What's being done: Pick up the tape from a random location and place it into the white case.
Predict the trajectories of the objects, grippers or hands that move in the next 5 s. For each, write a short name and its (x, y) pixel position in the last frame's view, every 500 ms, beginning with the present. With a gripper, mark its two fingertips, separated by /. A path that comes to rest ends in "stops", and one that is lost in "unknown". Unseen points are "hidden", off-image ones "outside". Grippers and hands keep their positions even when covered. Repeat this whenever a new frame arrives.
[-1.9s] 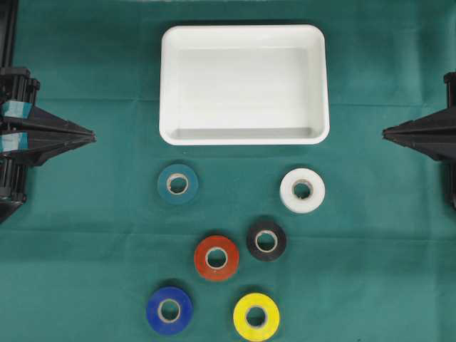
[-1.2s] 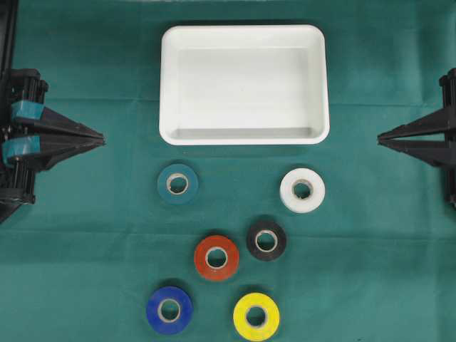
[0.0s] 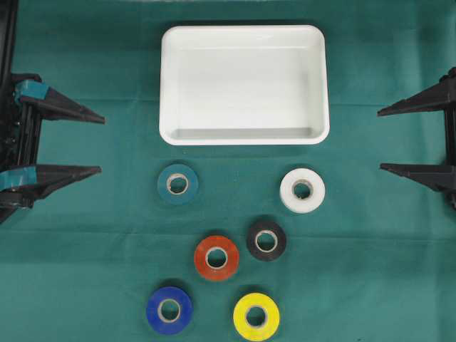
left gripper: (105, 120)/(101, 170) (116, 137)/(110, 186) (161, 152)/(155, 202) (253, 153)/(249, 204) (323, 162)/(322, 212) (337, 159)/(338, 208) (331, 158)/(334, 209) (322, 157)/(327, 208) (322, 155)/(326, 206) (320, 156)/(324, 207) (312, 167)/(314, 214)
right gripper: (377, 113)/(380, 166) (377, 113)/(380, 166) (376, 113)/(378, 165) (375, 113)/(378, 166) (374, 114)/(376, 166) (373, 114)/(375, 166) (373, 114)/(375, 166) (372, 115)/(374, 167) (370, 115)/(372, 167) stops

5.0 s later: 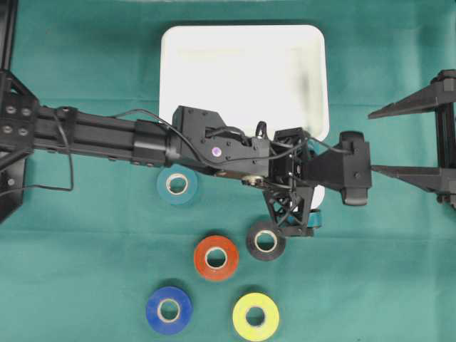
white tape roll: (302, 190) (302, 190) (302, 190) (302, 190) (302, 189) (304, 189) (308, 190) (313, 187) (319, 183) stops
left gripper: (312, 167)/(314, 214) (304, 172)/(304, 217) (303, 173)/(304, 219) (302, 179)/(304, 215) (302, 187)/(303, 207) (303, 192)/(304, 204) (306, 193)/(307, 206) (312, 190)/(313, 203) (317, 187)/(319, 200) stops

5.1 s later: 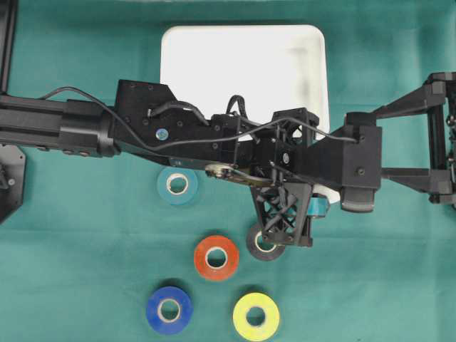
white tape roll: (320, 182) (319, 180) (317, 150) (301, 86) (268, 46) (243, 42) (238, 43) (238, 43) (238, 43) (236, 53) (232, 69)
left gripper: (318, 185)/(319, 199) (317, 183)/(319, 197) (315, 152)/(317, 166) (300, 87)/(303, 101) (269, 48)/(272, 62) (244, 44)/(248, 57) (239, 45)/(243, 58) (239, 45)/(243, 58) (239, 45)/(243, 58) (237, 55)/(241, 67) (233, 71)/(237, 83)

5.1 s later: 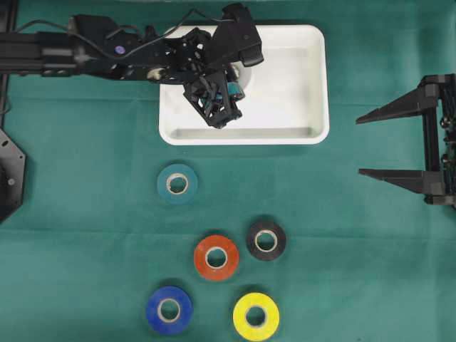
white tape roll: (231, 73) (231, 76) (235, 78) (239, 81) stops
left gripper: (232, 75)/(236, 87) (232, 76)/(237, 88) (233, 66)/(242, 89) (231, 53)/(244, 86) (227, 41)/(240, 83) (234, 82)/(241, 130) (210, 110)/(213, 157) (150, 109)/(150, 158) (117, 121)/(115, 170) (103, 131)/(100, 178) (104, 133)/(100, 181)

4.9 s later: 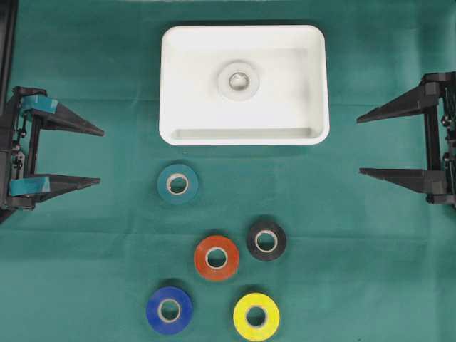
right gripper: (356, 120)/(359, 170) (357, 147)/(366, 197) (358, 161)/(369, 211) (330, 171)/(341, 220) (296, 188)/(308, 236) (265, 204)/(277, 252) (229, 215)/(241, 264) (199, 222)/(210, 271) (205, 220)/(215, 270) (208, 221)/(217, 270) (209, 223)/(217, 270)

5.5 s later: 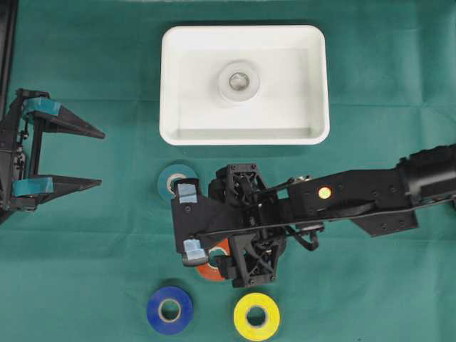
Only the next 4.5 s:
red tape roll: (216, 258) (216, 258) (216, 258) (216, 258) (217, 251) (221, 245) (225, 239) stops
right gripper: (209, 225)/(217, 271) (209, 229)/(216, 273) (209, 234)/(214, 274) (209, 240)/(214, 267) (212, 237)/(215, 249) (217, 229)/(220, 243) (222, 222)/(224, 236) stops

